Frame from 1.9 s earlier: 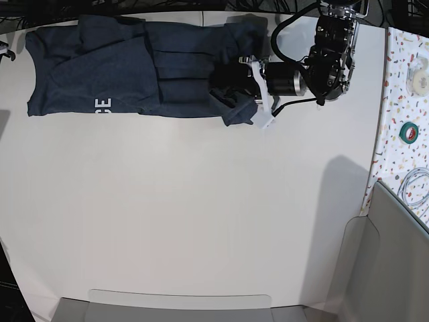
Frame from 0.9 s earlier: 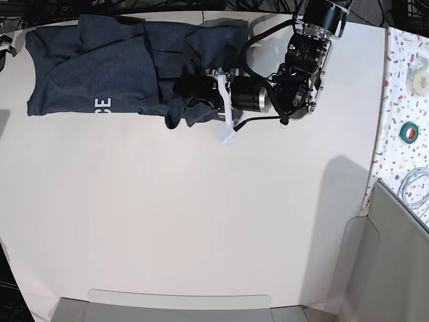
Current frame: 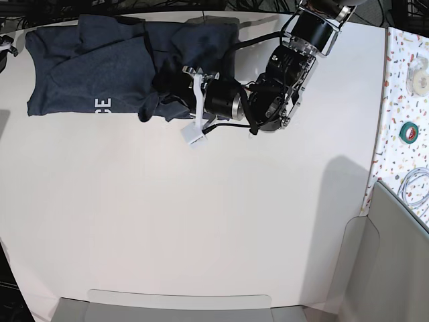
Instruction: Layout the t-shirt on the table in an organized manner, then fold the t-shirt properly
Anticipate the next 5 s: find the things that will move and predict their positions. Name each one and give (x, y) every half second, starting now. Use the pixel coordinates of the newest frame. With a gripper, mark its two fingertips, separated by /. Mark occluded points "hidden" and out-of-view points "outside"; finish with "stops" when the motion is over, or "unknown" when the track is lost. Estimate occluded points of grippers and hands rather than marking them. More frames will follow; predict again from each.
robot's left gripper: (156, 81)/(155, 80) (158, 85)/(152, 77) (178, 109)/(176, 107) (195, 95)/(195, 95) (151, 94)/(151, 94) (163, 93)/(163, 93) (175, 71)/(175, 71) (167, 61)/(167, 60) (185, 71)/(185, 71) stops
robot's right gripper: (6, 68)/outside (6, 68)/outside (6, 69)/outside (6, 72)/outside (6, 71)/outside (8, 70)/(1, 65) (10, 72)/(3, 68) (18, 77)/(11, 73) (29, 69)/(15, 63) (48, 79)/(38, 73) (59, 82)/(50, 77)

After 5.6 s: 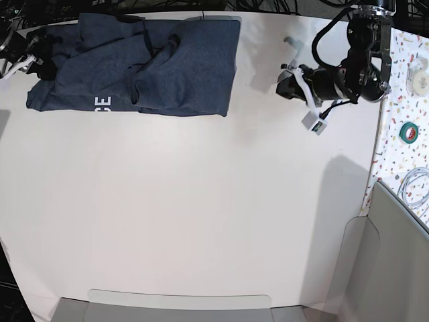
navy t-shirt: (133, 66) (160, 70) (187, 74) (205, 78) (208, 80) stops
robot's left gripper: (273, 93)/(272, 93) (281, 66)/(281, 66) (267, 61)/(267, 61) (259, 69)/(259, 69) (257, 71)/(257, 71) (255, 71)/(255, 71) (255, 71)/(255, 71) (256, 71)/(255, 71) (265, 78)/(265, 78) (266, 82)/(266, 82) (266, 83)/(266, 83)
robot's right gripper: (58, 73)/(56, 72) (88, 93)/(86, 94) (188, 89)/(186, 90) (218, 94)/(217, 97) (225, 92)/(223, 95) (238, 87)/(237, 90) (245, 87)/(245, 89) (260, 88)/(256, 109) (200, 146)/(191, 154) (185, 112)/(185, 113) (250, 87)/(250, 87)

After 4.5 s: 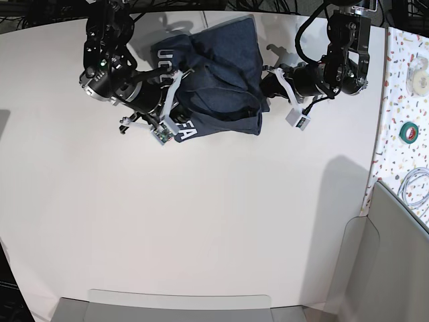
robot's left gripper: (266, 82)/(266, 82) (266, 83)/(266, 83) (266, 87)/(266, 87) (267, 87)/(266, 87) (267, 87)/(267, 87) (262, 88)/(262, 88) (262, 88)/(262, 88) (262, 88)/(262, 88) (265, 91)/(265, 91) (274, 115)/(274, 115) (231, 89)/(231, 88)
robot's right gripper: (185, 112)/(185, 113) (250, 87)/(250, 87) (176, 112)/(175, 113) (221, 73)/(221, 74) (242, 84)/(242, 84) (198, 108)/(198, 108) (203, 90)/(203, 90) (226, 86)/(226, 86) (235, 91)/(234, 91) (173, 121)/(173, 121) (159, 119)/(158, 120)

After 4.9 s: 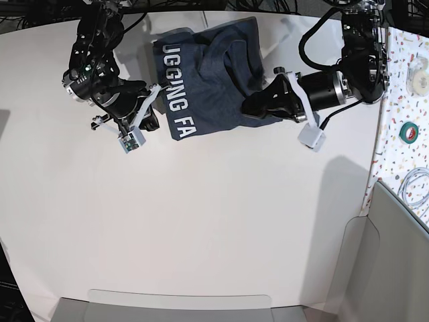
navy t-shirt: (214, 79) (215, 80) (217, 80) (212, 82) (215, 86) (214, 90) (212, 92) (211, 93) (204, 91) (140, 93) (67, 112)
robot's left gripper: (242, 103)/(242, 102) (212, 51)/(210, 48) (236, 48)/(234, 46) (249, 57)/(247, 54) (257, 90)/(255, 89) (241, 118)/(238, 116) (249, 157)/(246, 156) (304, 132)/(301, 132) (320, 131)/(316, 131) (320, 130)/(316, 130) (315, 126)/(312, 126)
robot's right gripper: (157, 120)/(157, 120) (188, 122)/(188, 122) (201, 113)/(201, 113) (186, 102)/(186, 102) (173, 75)/(173, 75) (189, 64)/(189, 64) (183, 82)/(183, 82) (205, 108)/(205, 108) (206, 95)/(206, 95) (131, 93)/(131, 93) (77, 111)/(77, 111)

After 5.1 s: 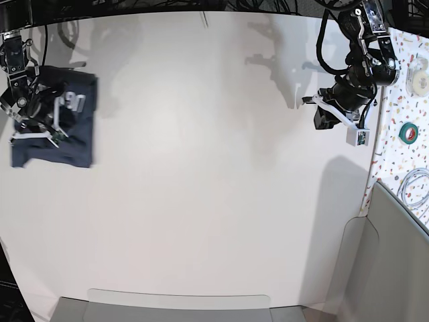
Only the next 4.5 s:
navy t-shirt: (54, 117) (1, 80) (27, 109) (32, 114) (42, 116) stops
robot's left gripper: (315, 125)/(312, 125) (308, 127)/(305, 127) (302, 119)/(299, 119) (301, 114)/(297, 114) (301, 115)/(297, 115) (305, 129)/(304, 129) (343, 136)/(341, 136) (424, 53)/(423, 55) outside outside
robot's right gripper: (53, 110)/(53, 110) (1, 73)/(1, 73) (24, 110)/(24, 110) (26, 117)/(26, 117) (19, 138)/(19, 139) (31, 161)/(31, 161) (28, 146)/(28, 146) (16, 72)/(16, 72) outside outside

